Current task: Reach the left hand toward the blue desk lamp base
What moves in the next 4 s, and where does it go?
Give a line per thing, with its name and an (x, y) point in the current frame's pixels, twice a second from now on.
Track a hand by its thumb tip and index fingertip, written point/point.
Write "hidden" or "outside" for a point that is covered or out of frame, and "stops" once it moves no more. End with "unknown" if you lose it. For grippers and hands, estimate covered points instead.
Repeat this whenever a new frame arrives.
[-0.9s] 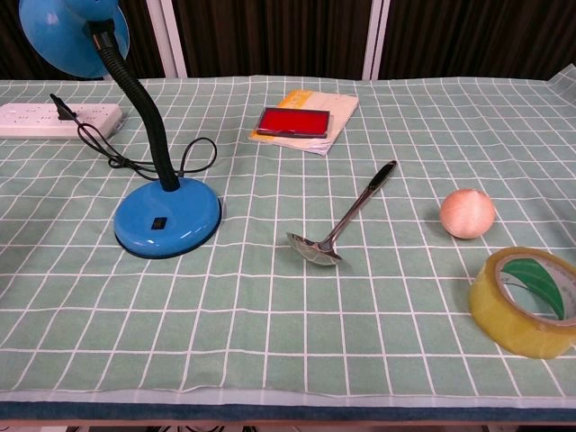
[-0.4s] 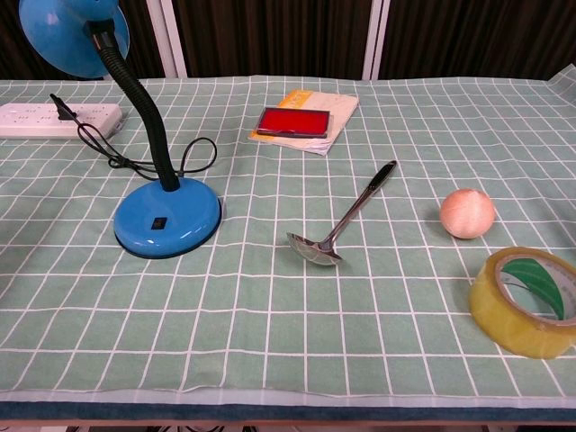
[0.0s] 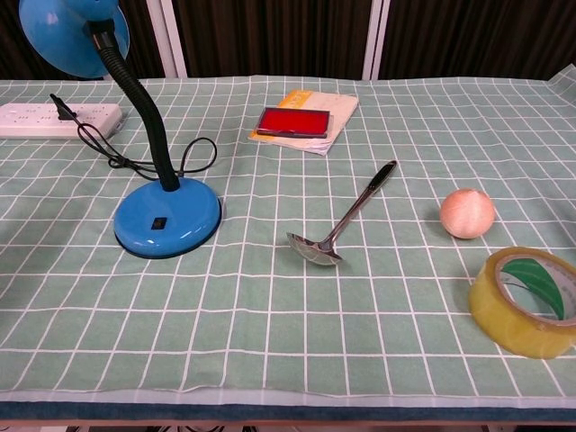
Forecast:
left robot hand: outside outside (59, 213)/(116, 198) (87, 221)/(137, 208) (106, 227)/(152, 215) (114, 235)/(159, 223) (114, 239)/(160, 226) (97, 231)/(143, 209) (58, 185)/(94, 125)

